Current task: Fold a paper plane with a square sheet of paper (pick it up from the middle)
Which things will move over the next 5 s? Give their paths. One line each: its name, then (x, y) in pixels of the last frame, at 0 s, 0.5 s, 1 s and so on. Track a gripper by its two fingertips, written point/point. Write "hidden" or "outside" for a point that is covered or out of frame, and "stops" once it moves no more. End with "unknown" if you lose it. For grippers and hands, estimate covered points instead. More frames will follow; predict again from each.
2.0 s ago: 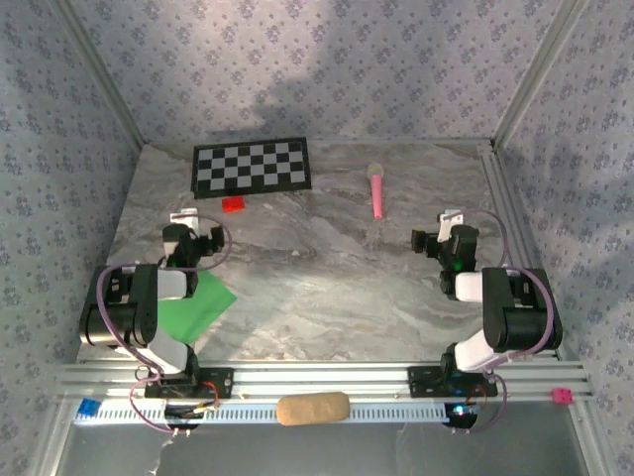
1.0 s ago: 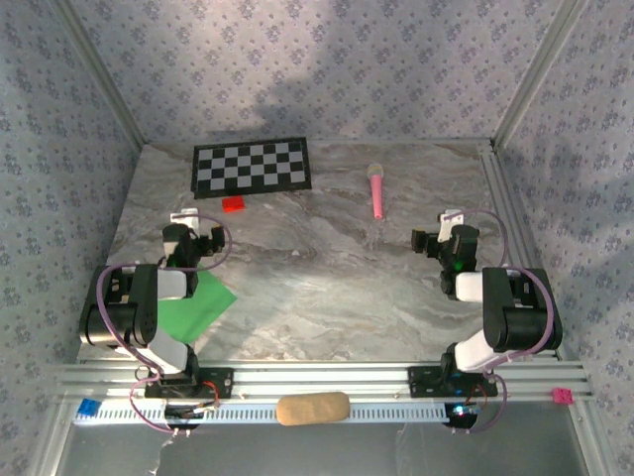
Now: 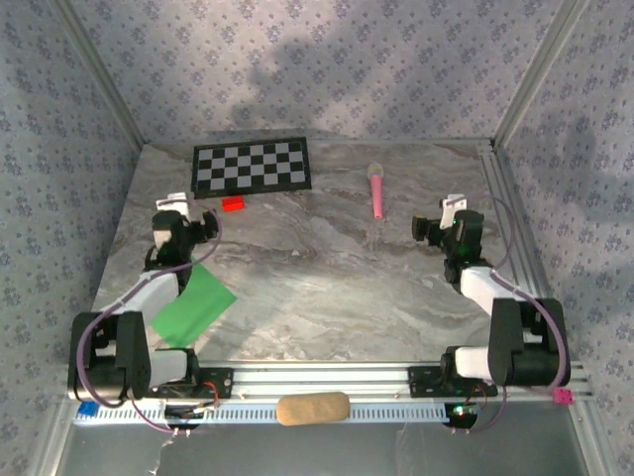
green sheet of paper: (189, 302) (189, 302) (189, 302) (200, 299) (232, 290) (278, 277) (292, 273) stops
robot's left gripper: (172, 218)/(207, 212) (165, 261)/(194, 239) (177, 295)/(202, 269) (190, 299)/(215, 274) (234, 290)/(263, 277) (289, 275)/(321, 274) (285, 264)/(316, 263) (274, 268)/(303, 267) (277, 267)/(306, 267) stops
robot's right gripper: (420, 217)/(454, 217) (395, 220)/(423, 230) (358, 234)/(387, 242) (352, 238)/(380, 247) (358, 245)/(387, 257) (377, 256)/(404, 273) (376, 259)/(402, 276) (349, 261)/(378, 271) stops

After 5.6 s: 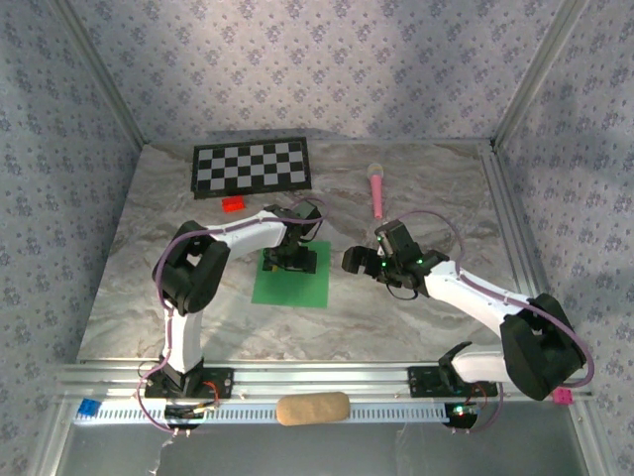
green sheet of paper: (292, 273) (294, 273) (296, 274) (314, 269) (337, 261) (337, 270) (332, 274) (329, 275) (323, 276) stops
robot's left gripper: (278, 270)/(306, 272) (281, 270)/(306, 272) (288, 271)/(302, 272) (306, 267)/(317, 266) (329, 258)/(338, 253) (326, 269)/(335, 264) (317, 276)/(328, 270) (309, 276)/(324, 271) (303, 277)/(316, 273) stops
robot's right gripper: (347, 263)/(377, 272) (348, 263)/(378, 273) (355, 257)/(386, 268) (366, 255)/(395, 268) (366, 252)/(394, 266) (356, 257)/(379, 267) (351, 256)/(372, 265) (350, 257)/(371, 266) stops

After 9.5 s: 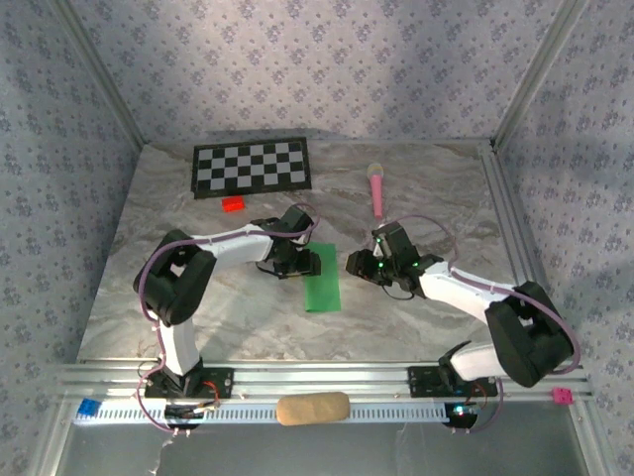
robot's left gripper: (297, 276)/(315, 274) (297, 276)/(315, 274) (297, 276)/(315, 274) (297, 276)/(315, 274) (297, 276)/(315, 274) (297, 276)/(315, 275) (296, 275)/(316, 272) (315, 258)/(316, 258) (319, 269)/(319, 269) (311, 276)/(311, 276) (316, 275)/(317, 275)
robot's right gripper: (348, 266)/(359, 270) (338, 268)/(338, 269) (328, 271)/(328, 271) (331, 276)/(331, 277) stops

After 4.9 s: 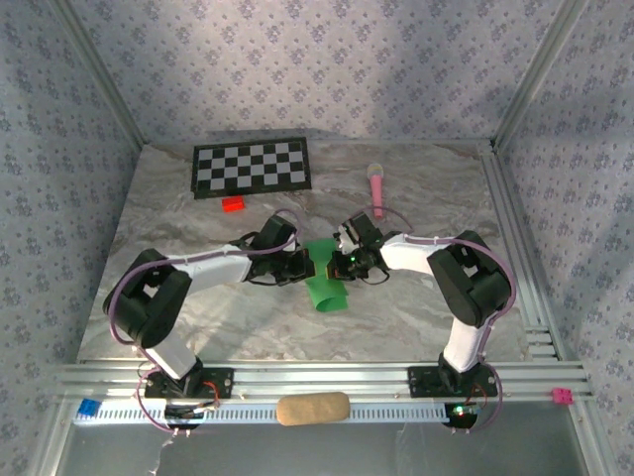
robot's left gripper: (314, 274)/(314, 274) (313, 288)/(314, 287) (311, 285)/(312, 285) (316, 297)/(316, 297) (310, 304)/(311, 303) (314, 294)/(316, 294) (315, 305)/(316, 305) (313, 314)/(315, 314) (312, 316)/(314, 316) (319, 304)/(321, 304) (317, 320)/(318, 320)

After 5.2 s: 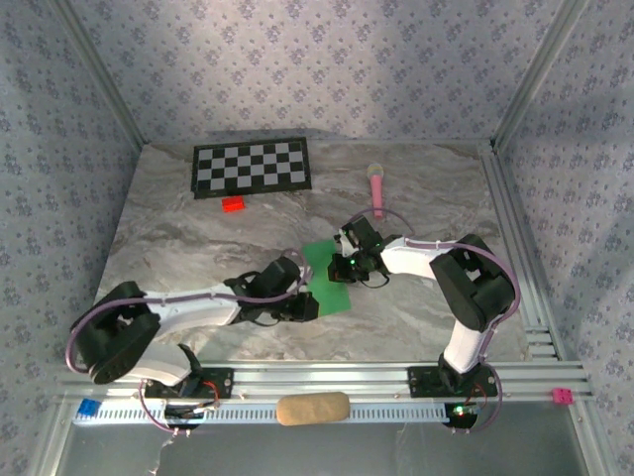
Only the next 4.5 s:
robot's left gripper: (316, 313)/(318, 313) (316, 262)/(317, 261) (310, 268)/(312, 267) (308, 268)/(310, 267) (308, 259)/(310, 259) (308, 258)/(310, 258) (303, 253)/(305, 252) (298, 248)/(300, 247) (315, 253)/(317, 252) (310, 263)/(312, 262)

